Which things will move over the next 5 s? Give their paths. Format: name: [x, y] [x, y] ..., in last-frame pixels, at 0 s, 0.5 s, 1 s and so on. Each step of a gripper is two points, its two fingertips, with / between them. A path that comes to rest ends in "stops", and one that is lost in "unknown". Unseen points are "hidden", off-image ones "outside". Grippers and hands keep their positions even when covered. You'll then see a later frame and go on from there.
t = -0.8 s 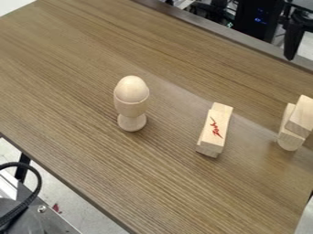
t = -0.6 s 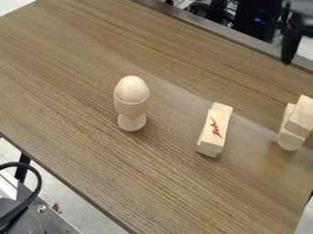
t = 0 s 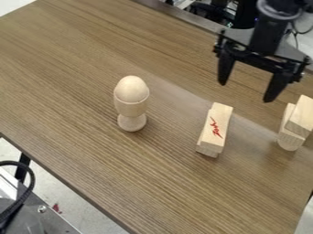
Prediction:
wooden block with red lettering: [215, 131] [215, 131] [215, 131] [215, 131] [216, 127] [242, 104] [285, 69] [307, 82] [308, 94] [310, 96] [311, 99]
black robot gripper: [222, 85]/[267, 102] [204, 98]/[247, 113] [199, 112]/[240, 127] [194, 126]/[233, 140] [199, 126]/[231, 138] [226, 106]/[258, 116] [266, 73]/[301, 83] [289, 83]/[311, 95] [289, 93]/[311, 105] [290, 95]/[311, 107] [293, 98]/[311, 110]

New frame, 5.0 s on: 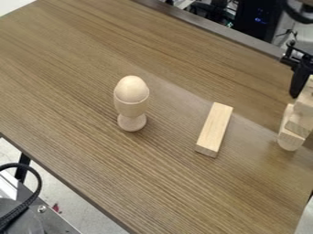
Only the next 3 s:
wooden block with red lettering: [311, 99] [311, 106] [311, 111] [311, 113] [311, 114] [311, 115] [310, 116]
black robot gripper: [293, 98]/[311, 110] [291, 105]/[311, 117] [292, 111]/[311, 123] [292, 113]/[311, 126] [292, 114]/[311, 127] [289, 114]/[311, 128] [282, 110]/[311, 131]

